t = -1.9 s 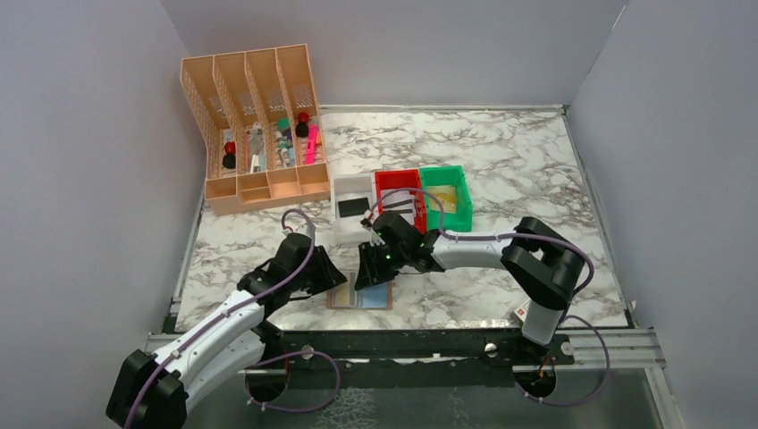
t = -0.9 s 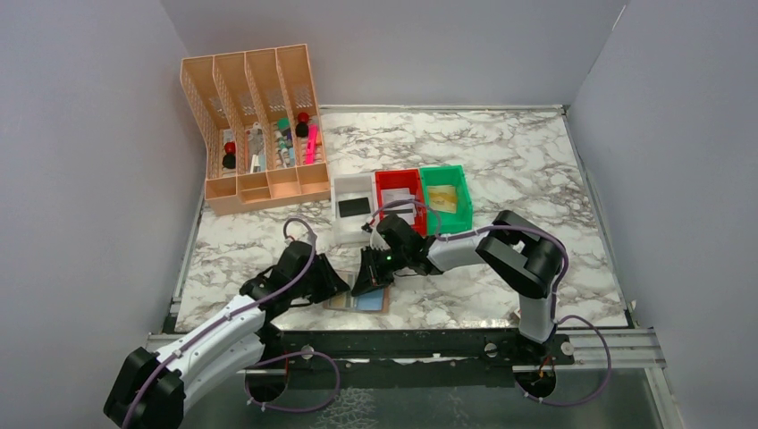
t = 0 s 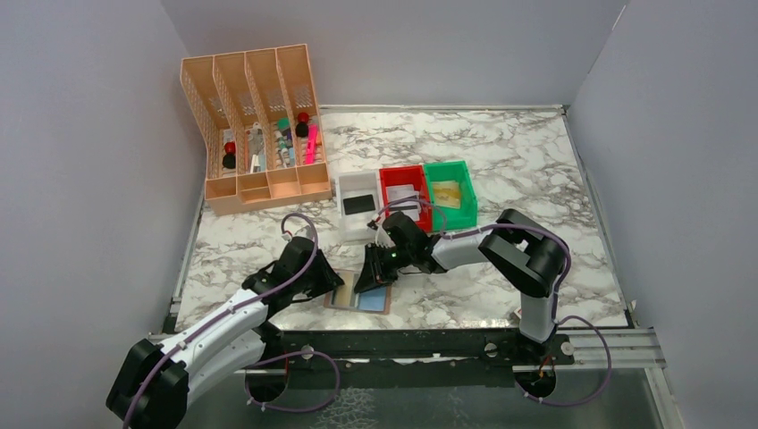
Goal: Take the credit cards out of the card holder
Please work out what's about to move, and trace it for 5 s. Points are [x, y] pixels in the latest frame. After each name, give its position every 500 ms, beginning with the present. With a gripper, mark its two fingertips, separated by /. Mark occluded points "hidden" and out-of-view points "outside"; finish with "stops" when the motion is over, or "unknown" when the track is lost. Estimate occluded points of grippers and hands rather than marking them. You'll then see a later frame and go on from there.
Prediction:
brown card holder: [358, 292] [367, 293] [381, 296] [387, 293] [392, 290] [396, 291] stops
gold credit card: [343, 289] [352, 290] [366, 293] [371, 291] [378, 288] [382, 286] stops
robot's left gripper: [340, 284]/[343, 283] [340, 285]/[348, 282] [343, 279]/[351, 276] [367, 282]/[374, 280] [373, 285]/[375, 285] [374, 284]/[375, 284] [374, 284]/[376, 284] [374, 284]/[376, 284] [374, 284]/[376, 284] [374, 284]/[375, 284] [366, 283]/[375, 281]
robot's right gripper: [356, 290]/[358, 290] [367, 292]/[367, 292] [383, 294]/[383, 294] [387, 290]/[387, 290] [395, 286]/[395, 286] [404, 289]/[404, 289] [403, 285]/[407, 286] [391, 270]/[399, 269] [403, 269]/[409, 268] [399, 285]/[401, 284] [400, 285]/[401, 285]

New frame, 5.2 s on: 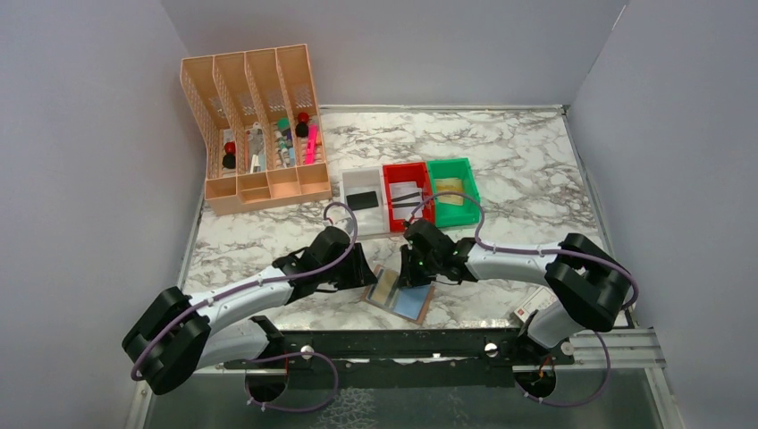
gold credit card: [386, 287] [385, 287] [385, 287] [385, 287] [387, 287] [395, 288] [411, 300] [412, 301] [412, 301] [412, 301] [418, 297]
robot's left gripper: [367, 281]/[376, 280] [375, 283]/[384, 282] [375, 288]/[383, 286] [371, 289]/[380, 288] [379, 290]/[385, 289] [404, 289]/[410, 289] [410, 294]/[418, 296] [379, 277]/[389, 278] [378, 282]/[383, 283] stops
robot's right gripper: [400, 285]/[401, 285] [399, 285]/[400, 285] [398, 285]/[400, 285] [398, 285]/[399, 285] [398, 285]/[399, 285] [424, 277]/[435, 277] [431, 272]/[442, 273] [396, 296]/[405, 297] [390, 293]/[396, 295] [394, 294]/[394, 294] [402, 294]/[402, 294]

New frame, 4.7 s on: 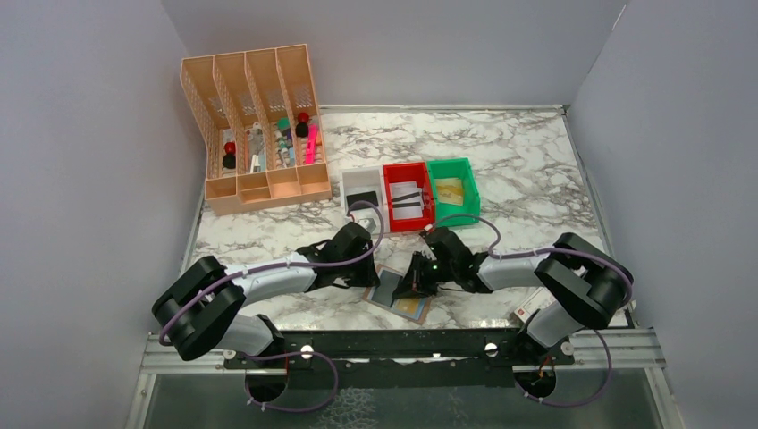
black credit card: [387, 288] [398, 289] [409, 292] [409, 292] [409, 292] [411, 289] [423, 261] [407, 221] [364, 201] hidden hidden
robot's left gripper: [380, 283]/[380, 283] [386, 284]/[386, 284] [386, 285]/[386, 285] [389, 272]/[398, 273] [399, 289]/[403, 289] [400, 291]/[401, 291] [385, 284]/[390, 285] [329, 235]/[351, 228] [293, 224]/[321, 217] [275, 230]/[305, 221] [276, 231]/[305, 222]
robot's right gripper: [394, 294]/[395, 294] [408, 294]/[408, 294] [417, 296]/[417, 296] [418, 296]/[418, 296] [415, 295]/[416, 295] [410, 291]/[410, 291] [430, 258]/[430, 258] [411, 198]/[411, 198] [365, 197]/[365, 196] [367, 189]/[367, 188] [368, 204]/[369, 200]

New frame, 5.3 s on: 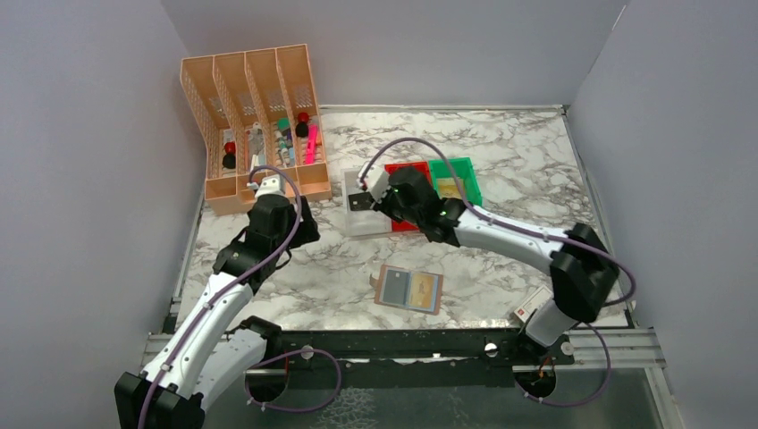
gold credit card: [422, 290] [422, 290] [422, 290] [420, 290] [419, 290] [416, 288] [413, 287] [411, 287] [408, 289] stops
robot's left gripper: [286, 231]/[314, 224] [349, 247]/[369, 246] [382, 265]/[400, 267] [403, 282]/[418, 285] [407, 286]/[422, 288] [404, 287]/[413, 287] [407, 287]/[407, 287] [405, 286]/[405, 286] [400, 287]/[400, 287] stops
robot's right gripper: [382, 203]/[385, 198] [426, 268]/[432, 267] [427, 275]/[431, 275] [429, 284]/[433, 284] [427, 288]/[431, 288] [424, 289]/[427, 289] [422, 287]/[425, 287] [421, 285]/[423, 286] stops

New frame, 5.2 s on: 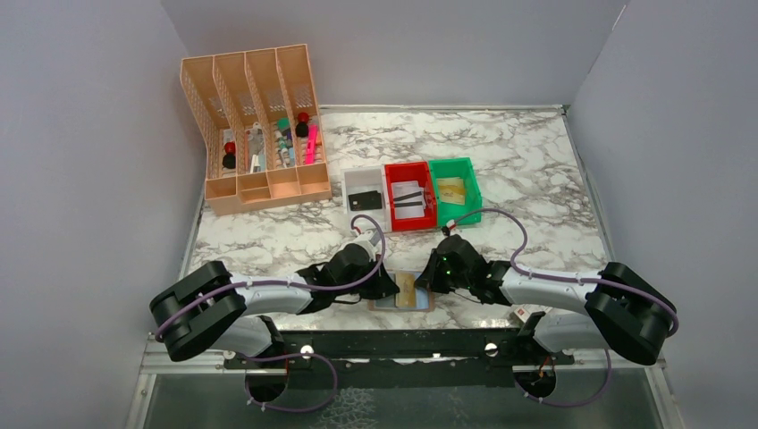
gold credit card: [405, 290] [403, 291] [401, 291] [400, 292] [400, 292] [398, 291] [394, 290] [386, 284] [377, 275] [368, 266] [383, 266]
robot's left gripper: [399, 289]/[399, 289] [389, 287]/[389, 287] [391, 290]/[391, 290] [392, 290]/[393, 290] [394, 289]/[396, 289] [393, 289]/[393, 289] [387, 288]/[387, 288] [376, 278]/[376, 278] [361, 267]/[361, 267] [360, 265]/[360, 265] [380, 268]/[380, 268]
robot's right gripper: [417, 284]/[419, 285] [416, 285]/[417, 285] [414, 290]/[418, 290] [408, 292]/[412, 291] [409, 291]/[411, 291] [408, 291]/[410, 290] [408, 290]/[410, 290] [413, 289]/[417, 288] [392, 282]/[396, 281] [401, 286]/[406, 285] [402, 266]/[414, 264]

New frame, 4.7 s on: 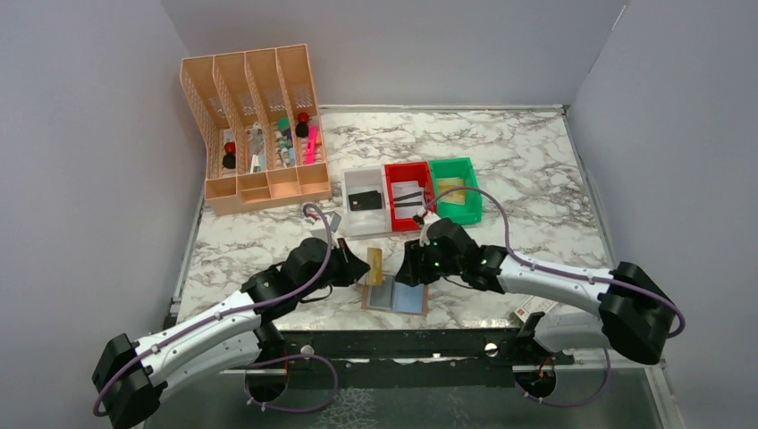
gold credit card: [374, 267] [390, 265] [399, 269] [397, 268] [399, 267] [432, 205] [449, 199] hidden hidden hidden [449, 193]
robot's left gripper: [369, 265]/[369, 265] [383, 266]/[383, 266] [390, 267]/[390, 267] [387, 267]/[387, 267] [387, 266]/[389, 267] [342, 221]/[371, 220] [304, 239]/[339, 239] stops
robot's right gripper: [396, 278]/[407, 274] [401, 268]/[411, 266] [395, 268]/[398, 267] [401, 275]/[401, 274] [402, 271]/[402, 271] [431, 213]/[431, 213] [456, 190]/[456, 190] [454, 182]/[454, 182] [455, 187]/[456, 185] [452, 187]/[461, 176] [420, 201]/[430, 197]

